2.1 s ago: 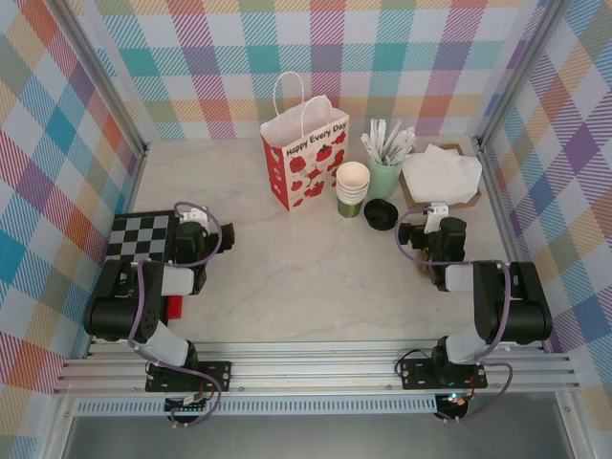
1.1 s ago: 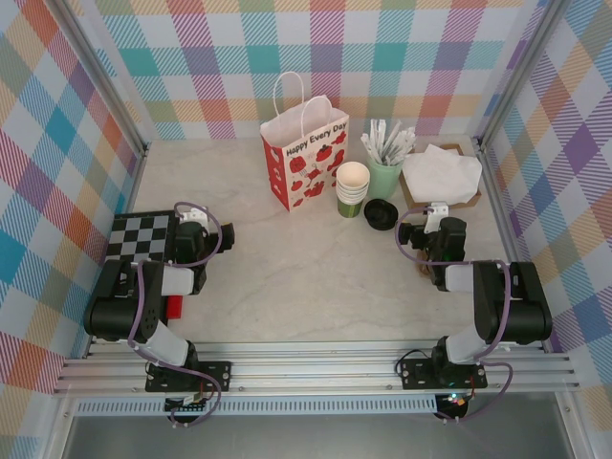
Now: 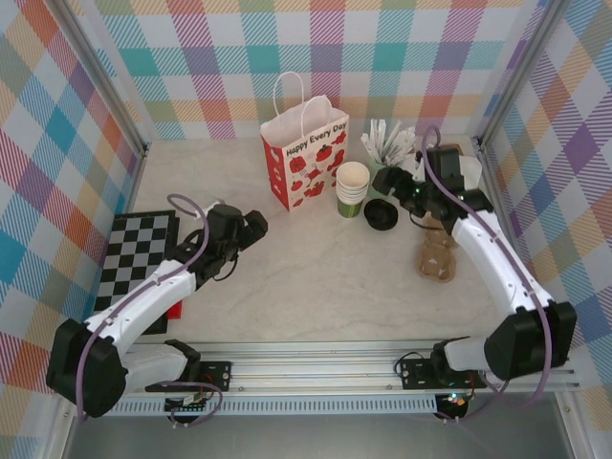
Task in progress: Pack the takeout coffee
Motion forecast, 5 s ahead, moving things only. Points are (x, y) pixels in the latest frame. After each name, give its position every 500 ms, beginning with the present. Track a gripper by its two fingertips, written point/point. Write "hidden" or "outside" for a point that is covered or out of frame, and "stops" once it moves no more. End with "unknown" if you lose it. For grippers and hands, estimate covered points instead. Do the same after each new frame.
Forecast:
green paper cup: (352, 182) (352, 182) (352, 182) (353, 182) (352, 167) (328, 207) (305, 249) stops
robot's right gripper: (378, 182)/(401, 196) (365, 169)/(377, 174) (364, 174)/(372, 175) (368, 176)/(369, 176) (367, 160)/(367, 160) (349, 185)/(350, 185) (320, 237)/(321, 237) (318, 236)/(327, 234) (353, 208)/(371, 204) (360, 231)/(369, 219) (363, 227)/(370, 214)

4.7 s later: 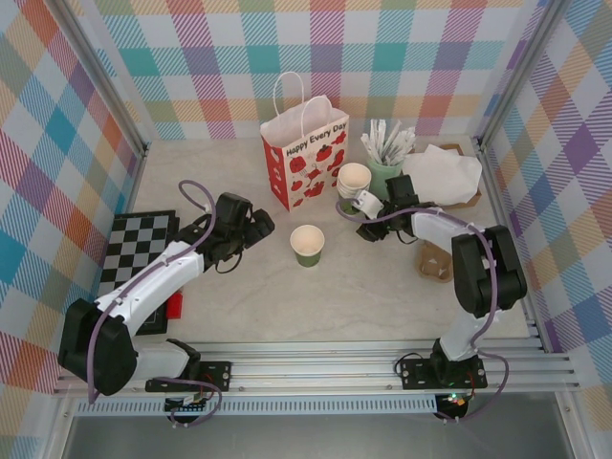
black cup lid: (381, 213) (381, 213) (382, 213) (383, 212) (382, 209) (380, 204) (364, 211) (349, 219) (345, 221) (334, 221) (321, 220)
robot's left gripper: (237, 243)/(265, 224) (236, 243)/(265, 224) (237, 244)/(265, 225) (237, 244)/(265, 226) (237, 245)/(265, 226) (250, 219)/(280, 213) (302, 189)/(322, 225) (330, 191)/(335, 214) (336, 204)/(338, 218) (336, 211)/(336, 215) (330, 213)/(331, 214)
robot's right gripper: (360, 229)/(368, 216) (363, 226)/(370, 213) (370, 224)/(378, 210) (370, 224)/(377, 211) (372, 215)/(373, 212) (372, 214)/(374, 213) (354, 198)/(355, 199) (343, 204)/(343, 206) (337, 207)/(337, 209) (334, 211)/(335, 213) (334, 188)/(346, 211)

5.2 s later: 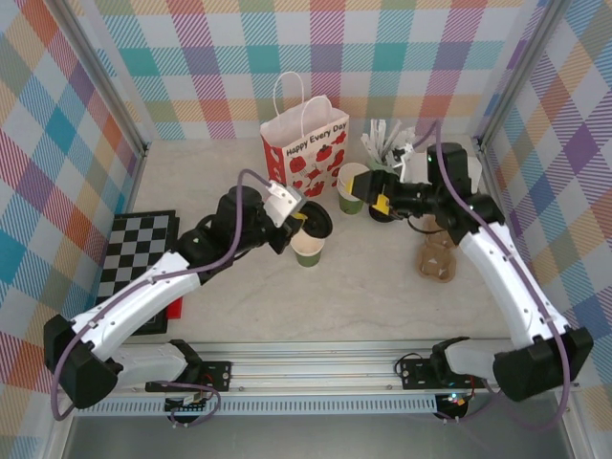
black cup lid: (315, 220) (298, 232) (297, 235) (304, 239) (306, 239) (306, 235) stops
robot's left gripper: (303, 216)/(303, 216) (283, 234)/(284, 234) (284, 234)/(284, 234) (292, 239)/(292, 239) (293, 240)/(293, 240) (293, 235)/(293, 235) (295, 234)/(295, 234) (294, 237)/(294, 236) (294, 238)/(294, 238) (292, 232)/(292, 232) (295, 229)/(295, 229)
robot's right gripper: (346, 189)/(365, 200) (328, 210)/(350, 208) (318, 234)/(336, 233) (318, 236)/(333, 240) (319, 238)/(331, 242) (320, 239)/(330, 243) (320, 237)/(329, 240) (321, 237)/(329, 240) (321, 238)/(329, 241) (324, 224)/(334, 229) (321, 224)/(328, 228)

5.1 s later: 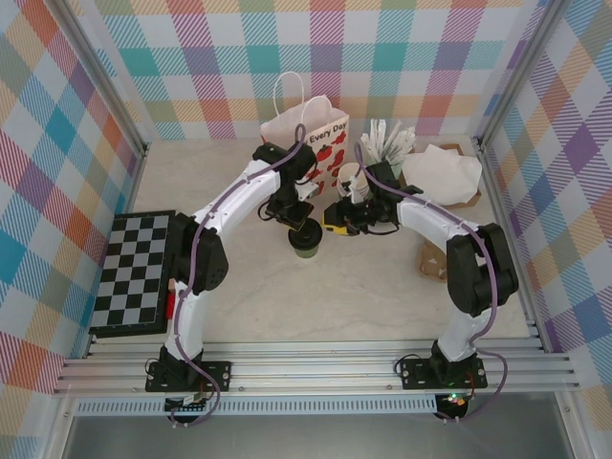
green paper cup: (305, 239) (306, 239) (307, 241) (311, 256) (310, 264) (310, 264) (307, 259) (304, 254) (303, 251) stops
black cup lid: (305, 233) (305, 232) (307, 234) (310, 247) (309, 258) (309, 258) (306, 252) (303, 246) (303, 243) stops
robot's left gripper: (295, 229)/(295, 229) (296, 228)/(296, 228) (298, 230)/(298, 230) (303, 243)/(303, 243) (301, 251)/(301, 251) (301, 252)/(301, 252) (296, 246)/(296, 246) stops
robot's right gripper: (321, 224)/(328, 228) (318, 224)/(322, 227) (320, 229)/(325, 232) (321, 223)/(331, 228) (321, 239)/(329, 245) (316, 245)/(323, 250) (316, 233)/(328, 239) (324, 249)/(335, 257) (312, 248)/(321, 254) stops

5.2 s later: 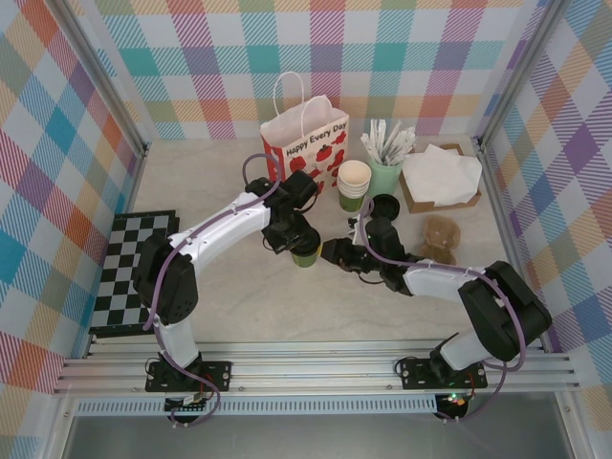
green paper cup: (304, 248) (304, 247) (303, 246) (302, 245) (302, 245) (302, 245) (302, 245) (302, 245) (303, 244) (304, 243) (322, 241)
black cup lid: (304, 240) (304, 239) (303, 239) (301, 238) (301, 238) (301, 238) (301, 238) (301, 238) (302, 238) (303, 237) (322, 234)
robot's left gripper: (294, 245)/(294, 245) (294, 245)/(294, 245) (293, 244)/(293, 244) (291, 241)/(291, 241) (291, 241)/(291, 241) (289, 240)/(293, 239) (266, 228)/(283, 220) (229, 251)/(260, 231) (243, 267)/(272, 248) stops
robot's right gripper: (318, 251)/(323, 254) (315, 249)/(321, 252) (314, 247)/(317, 249) (311, 245)/(321, 252) (305, 232)/(318, 241) (305, 236)/(318, 246) (305, 235)/(324, 245) (300, 225)/(326, 220) (293, 240)/(322, 233) (291, 245)/(319, 239) (306, 243)/(329, 239)

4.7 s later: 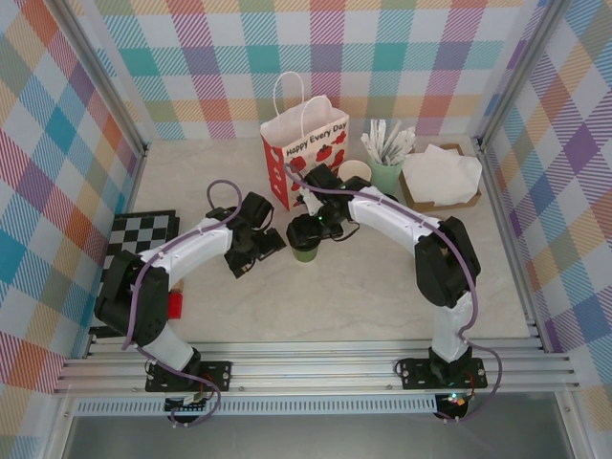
green paper cup: (304, 243) (337, 236) (374, 217) (378, 207) stops
black cup lid: (303, 236) (337, 229) (375, 209) (379, 200) (383, 195) stops
stack of black lids: (383, 208) hidden (390, 206) (400, 205) (406, 206) stops
red and white paper bag: (305, 153) (305, 153) (305, 153) (305, 153) (305, 153) (305, 153) (305, 153) (305, 153) (304, 153) (298, 159) (284, 186)
robot's left gripper: (247, 268)/(276, 250) (244, 269)/(273, 251) (243, 261)/(272, 242) (243, 258)/(272, 240) (242, 257)/(272, 240) (242, 258)/(272, 240) (241, 253)/(272, 236) (244, 166)/(273, 145) (255, 152)/(274, 136) (261, 149)/(261, 149) (241, 184)/(241, 184)
robot's right gripper: (293, 243)/(317, 238) (328, 235)/(350, 234) (365, 211)/(388, 215) (370, 200)/(391, 208) (371, 194)/(394, 204) (370, 195)/(396, 207) (371, 191)/(400, 203) (409, 185)/(443, 198) (426, 195)/(464, 205) (423, 199)/(461, 209) (415, 199)/(451, 212)

